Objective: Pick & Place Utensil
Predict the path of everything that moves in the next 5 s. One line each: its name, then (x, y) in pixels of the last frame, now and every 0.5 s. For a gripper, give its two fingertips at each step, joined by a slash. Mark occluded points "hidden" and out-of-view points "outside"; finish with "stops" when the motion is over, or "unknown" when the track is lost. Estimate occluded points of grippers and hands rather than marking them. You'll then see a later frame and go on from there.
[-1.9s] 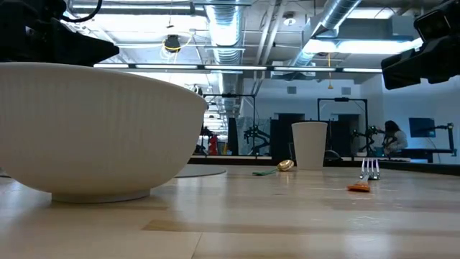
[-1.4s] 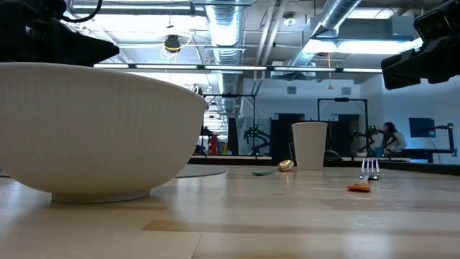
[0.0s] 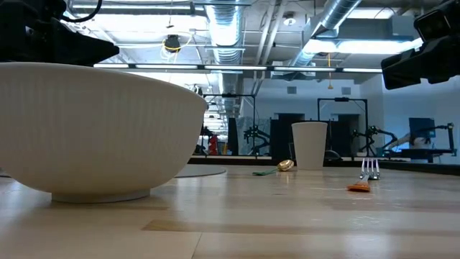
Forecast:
robot's left gripper: (118, 50)/(113, 48) (118, 50)/(113, 48) (118, 50)/(113, 48) (118, 50)/(113, 48) (118, 40)/(114, 38) (112, 3)/outside (122, 23)/(120, 17) (150, 25)/(150, 20) (166, 34)/(167, 29) (153, 47)/(149, 37) (155, 88)/(151, 79)
robot's right gripper: (390, 72)/(385, 74) (390, 72)/(385, 74) (390, 72)/(384, 74) (390, 72)/(385, 74) (390, 72)/(385, 74) (390, 72)/(385, 74) (390, 72)/(385, 74) (390, 72)/(385, 74) (390, 72)/(385, 74) (390, 72)/(384, 73) (387, 9)/(381, 13)

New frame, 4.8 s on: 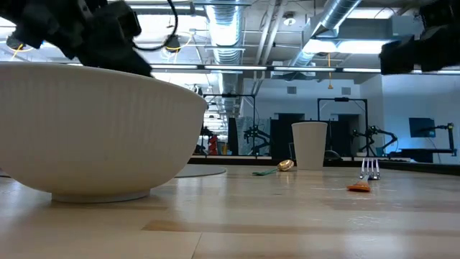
white ribbed bowl: (98, 131) (98, 131) (98, 131) (98, 131) (91, 125) (106, 85) (95, 143) (99, 144) (103, 145) (107, 145) (109, 145)
robot's left gripper: (154, 82)/(151, 73) (159, 89)/(153, 78) (170, 89)/(163, 72) (147, 130)/(138, 116) (144, 130)/(143, 128) (139, 88)/(138, 87) (110, 131)/(110, 131) (111, 133)/(112, 133) (108, 133)/(108, 133) (112, 124)/(112, 124) (109, 129)/(110, 129)
robot's right gripper: (385, 53)/(380, 54) outside (356, 6)/(354, 9) (294, 41)/(294, 42) (279, 43)/(279, 45) stops

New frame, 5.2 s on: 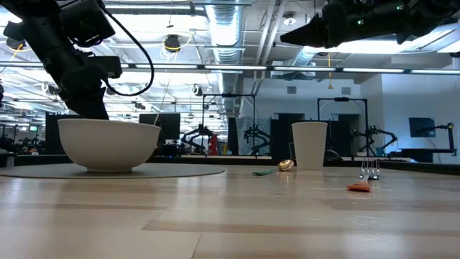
green-handled spoon: (274, 169) (274, 169) (274, 169) (274, 169) (274, 169) (272, 169) (268, 169) (264, 169) (262, 168) (247, 157) (217, 126)
robot's left gripper: (109, 129)/(110, 129) (110, 128)/(111, 128) (121, 112)/(123, 111) (135, 98)/(136, 96) (157, 74)/(158, 72) (157, 74)/(158, 72) (157, 74)/(158, 72) (157, 74)/(158, 72) (157, 74)/(158, 72) (164, 60)/(164, 55) (176, 74)/(177, 66)
robot's right gripper: (279, 41)/(279, 41) (279, 39)/(279, 40) (279, 44)/(280, 47) (293, 77)/(287, 77) (286, 129)/(278, 128) (281, 168)/(272, 162) (281, 172)/(276, 171) (273, 173)/(268, 172) (273, 173)/(270, 173) (257, 163)/(256, 162) (221, 127)/(221, 127)

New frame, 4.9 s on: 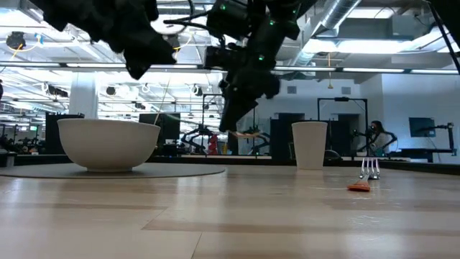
green-handled spoon: (215, 127) (225, 122) (222, 113) (216, 109) (212, 107) (215, 108) (212, 104) (206, 98) (204, 94) (202, 91) (170, 87)
robot's left gripper: (175, 64)/(174, 56) (177, 84)/(180, 76) (169, 101)/(174, 95) (172, 99)/(177, 93) (173, 97)/(178, 91) (173, 98)/(177, 92) (171, 101)/(176, 95) (174, 97)/(175, 96) (176, 94)/(176, 94) (170, 80)/(170, 80) (138, 66)/(138, 66)
robot's right gripper: (221, 131)/(221, 131) (230, 127)/(230, 127) (225, 116)/(225, 115) (219, 112)/(219, 112) (211, 108)/(211, 107) (224, 114)/(224, 114) (213, 108)/(213, 107) (207, 104)/(207, 104) (207, 107)/(207, 105) (208, 104)/(208, 98) (230, 66)/(231, 62)

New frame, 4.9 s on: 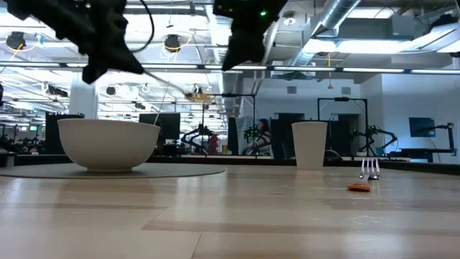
green-handled spoon: (177, 86) (141, 88) (89, 115) (91, 118) (92, 121) (97, 122) (99, 122) (99, 122) (98, 122) (85, 125) (80, 130)
robot's left gripper: (142, 72)/(142, 72) (89, 67)/(89, 67) (65, 83)/(65, 83) (69, 104)/(70, 103) (74, 105)/(76, 104) (78, 105)/(79, 104) (81, 104)/(82, 103) (81, 104)/(83, 103) (80, 104)/(81, 103) (79, 105)/(81, 102) (122, 82)/(125, 77)
robot's right gripper: (222, 70)/(223, 65) (241, 70)/(242, 70) (236, 83)/(237, 83) (234, 81)/(235, 80) stops

